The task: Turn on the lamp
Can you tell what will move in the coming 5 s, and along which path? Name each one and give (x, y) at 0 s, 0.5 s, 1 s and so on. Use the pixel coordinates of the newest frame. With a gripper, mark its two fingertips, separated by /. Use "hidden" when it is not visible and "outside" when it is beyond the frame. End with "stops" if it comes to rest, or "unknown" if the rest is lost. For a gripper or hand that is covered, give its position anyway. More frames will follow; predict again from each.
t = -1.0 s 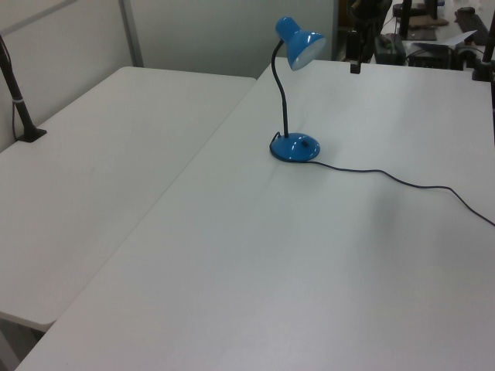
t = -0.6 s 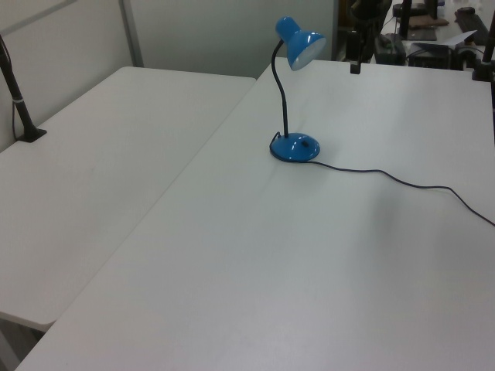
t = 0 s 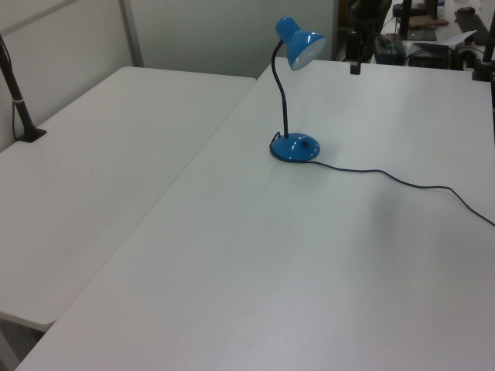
gripper: (370, 59)/(357, 77) (364, 72)/(362, 75) (363, 74)/(363, 74) (362, 77)/(362, 77) (352, 102)/(351, 102) (344, 116)/(344, 116) (333, 123)/(333, 123) (322, 135)/(322, 135) (311, 137)/(311, 138) (308, 137)/(308, 137) (304, 140)/(304, 140)

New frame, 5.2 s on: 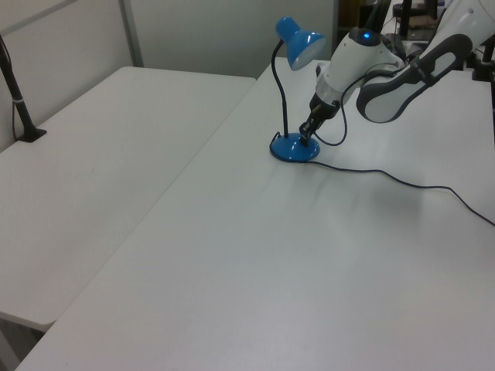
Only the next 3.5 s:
gripper: (303, 140)/(303, 140) (303, 139)/(303, 139) (301, 136)/(301, 136) (316, 142)/(315, 143) (331, 135)/(329, 137) (346, 101)/(338, 110) (367, 77)/(352, 97) (375, 67)/(362, 87)

